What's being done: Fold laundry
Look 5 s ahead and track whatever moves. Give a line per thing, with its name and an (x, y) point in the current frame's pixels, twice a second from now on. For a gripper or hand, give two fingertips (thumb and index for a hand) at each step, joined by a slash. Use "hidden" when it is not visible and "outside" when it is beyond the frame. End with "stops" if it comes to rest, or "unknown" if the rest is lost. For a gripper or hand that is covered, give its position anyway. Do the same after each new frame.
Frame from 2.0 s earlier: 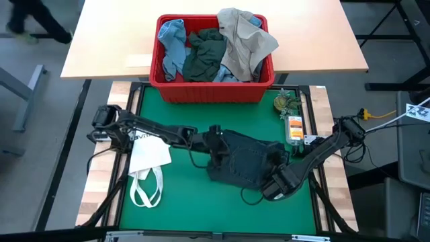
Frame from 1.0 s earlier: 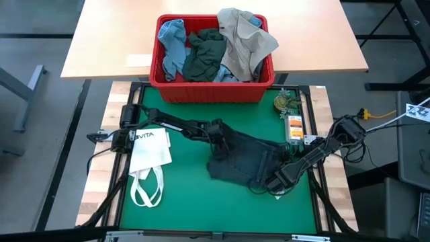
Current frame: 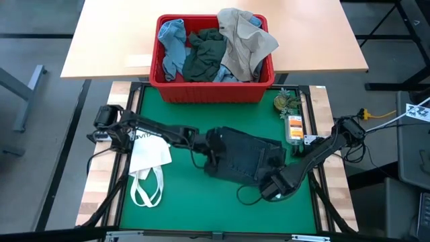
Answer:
dark denim shorts: (244, 157) (246, 157) (247, 157) (249, 157) (249, 158) (247, 158) (245, 157) (235, 142) (230, 131) stops
left gripper: (218, 151)/(220, 156) (218, 158)/(217, 164) (219, 162)/(217, 168) (222, 161)/(221, 168) (226, 154)/(226, 161) (224, 146)/(225, 150) (218, 140)/(220, 141) (209, 130)/(211, 131) (205, 125)/(207, 127) (203, 122)/(205, 127) (198, 118)/(199, 126)
right gripper: (262, 179)/(267, 182) (260, 182)/(266, 185) (259, 184)/(266, 188) (261, 185)/(268, 188) (268, 183)/(274, 186) (265, 178)/(269, 180) (257, 169)/(259, 170) (247, 149)/(249, 150) (242, 135)/(243, 137) (237, 125)/(239, 130) (236, 108)/(239, 116)

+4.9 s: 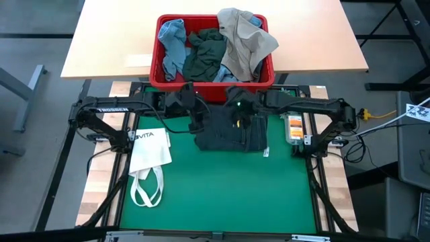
beige shorts: (244, 43) (244, 43) (244, 43) (244, 43) (243, 43) (243, 43) (242, 43) (241, 43) (239, 41) (249, 48) (268, 65)
left gripper: (200, 118)/(202, 126) (190, 117)/(191, 126) (187, 117)/(189, 126) (187, 117)/(189, 126) (187, 117)/(189, 126) (187, 117)/(189, 126) (187, 117)/(189, 126) (187, 117)/(189, 126) (187, 117)/(189, 126) (189, 116)/(190, 124) (192, 113)/(194, 122)
right gripper: (233, 116)/(235, 124) (249, 76)/(254, 84) (273, 50)/(279, 58) (273, 44)/(279, 54) (270, 45)/(274, 52) (267, 45)/(270, 51) (264, 45)/(266, 48) (258, 34)/(259, 36) (255, 19)/(255, 22) (273, 21)/(273, 23) (308, 36)/(308, 39)
human hand: outside (293, 233)/(298, 221) (304, 213)/(314, 206) (301, 202)/(314, 197) (297, 201)/(310, 195) (293, 201)/(306, 194) (290, 200)/(303, 193) (292, 206)/(303, 199) outside outside outside

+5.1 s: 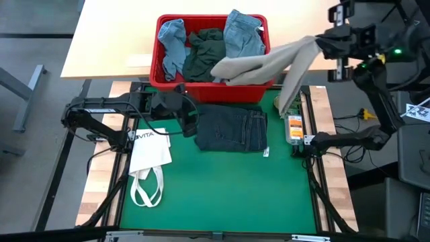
beige shorts: (272, 69) (281, 85) (281, 96) (284, 105) (281, 108) (264, 112) (244, 115) (234, 115) (232, 116) (231, 114) (230, 112)
left gripper: (192, 112)/(195, 121) (216, 106)/(219, 114) (229, 101)/(233, 111) (234, 98)/(236, 102) (231, 95)/(232, 97) (208, 93)/(209, 95) (186, 101)/(186, 103) (182, 114)/(182, 116) (182, 120)/(182, 122) (185, 121)/(185, 123) (187, 122)/(187, 124)
right gripper: (315, 39)/(315, 42) (325, 46)/(325, 49) (320, 48)/(320, 51) (320, 49)/(320, 52) (316, 54)/(316, 57) (305, 62)/(306, 64) (292, 65)/(293, 67) (280, 61)/(280, 63) (269, 53)/(269, 55) (261, 66)/(262, 73) (252, 78)/(254, 90)

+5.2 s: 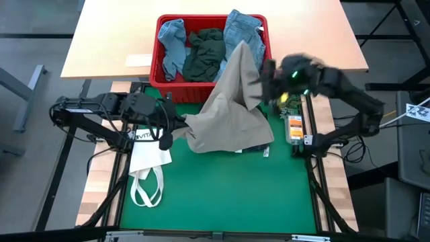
right gripper: (249, 83)/(251, 97) (226, 128)/(229, 143) (214, 149)/(215, 163) (205, 154)/(206, 167) (199, 152)/(199, 164) (195, 149)/(196, 161) (194, 146)/(194, 157) (193, 144)/(193, 155) (192, 143)/(192, 153) (191, 141)/(192, 148) (190, 140)/(191, 143)

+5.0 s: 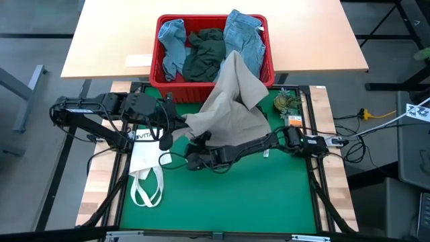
beige shorts: (230, 111) (228, 112) (227, 114) (224, 122) (224, 139) (233, 161) (235, 171) (236, 182) stops
left gripper: (188, 122)/(188, 124) (186, 123)/(186, 125) (182, 123)/(182, 125) (175, 132)/(174, 134) (181, 162)/(180, 164) (194, 191)/(193, 193) (191, 198)/(190, 200) (188, 204)/(187, 206) (177, 206)/(176, 208) (169, 206)/(167, 208) (169, 196)/(167, 198)
right gripper: (190, 140)/(191, 143) (190, 146)/(191, 148) (195, 155)/(196, 157) (220, 169)/(221, 171) (246, 180)/(248, 182) (262, 197)/(264, 199) (267, 202)/(269, 204) (272, 207)/(273, 209) stops

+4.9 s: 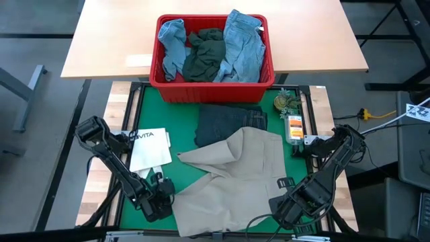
left gripper: (169, 198)/(168, 200) (167, 187)/(165, 189) (168, 186)/(166, 190) (170, 185)/(167, 190) (171, 184)/(168, 191) (198, 173)/(194, 182) (216, 151)/(212, 161) (224, 142)/(218, 151) (221, 145)/(213, 152) (220, 148)/(214, 153) (222, 150)/(218, 153)
right gripper: (272, 207)/(273, 209) (271, 206)/(272, 208) (271, 207)/(273, 211) (270, 207)/(274, 213) (270, 208)/(275, 215) (264, 188)/(271, 196) (266, 169)/(272, 178) (261, 150)/(267, 159) (255, 140)/(263, 149) (255, 140)/(261, 148) (256, 143)/(259, 147)

